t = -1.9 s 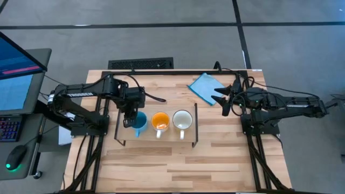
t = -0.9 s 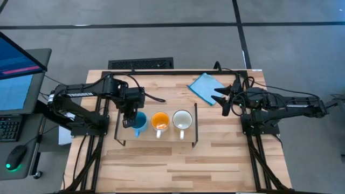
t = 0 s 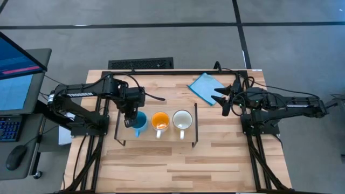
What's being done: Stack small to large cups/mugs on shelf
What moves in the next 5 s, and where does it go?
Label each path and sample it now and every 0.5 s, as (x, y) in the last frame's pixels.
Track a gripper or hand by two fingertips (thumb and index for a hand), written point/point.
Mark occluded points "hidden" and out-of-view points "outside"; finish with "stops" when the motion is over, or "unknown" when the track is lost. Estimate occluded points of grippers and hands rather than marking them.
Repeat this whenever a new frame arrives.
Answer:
robot's left gripper: (135, 114)/(135, 118) (134, 113)/(136, 120) (140, 97)/(142, 105) (126, 79)/(127, 89) (117, 76)/(121, 83) (106, 76)/(111, 82) (106, 78)/(112, 83) (110, 81)/(116, 85) (119, 86)/(124, 91) (123, 89)/(127, 93) (119, 86)/(125, 89)
robot's right gripper: (211, 96)/(214, 89) (211, 96)/(214, 89) (211, 96)/(214, 89) (214, 100)/(215, 91) (230, 112)/(226, 101) (227, 100)/(226, 90) (226, 99)/(226, 89) (228, 103)/(226, 94) (225, 101)/(224, 92) stops

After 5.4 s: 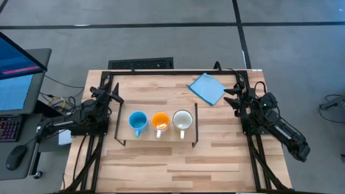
human hand: outside outside outside outside outside outside outside outside (1, 163)/(10, 158) (2, 162)/(12, 151) (1, 164)/(11, 152)
robot's right gripper: (224, 98)/(224, 90) (224, 98)/(223, 90) (221, 99)/(221, 92) (221, 89)/(225, 84) stops

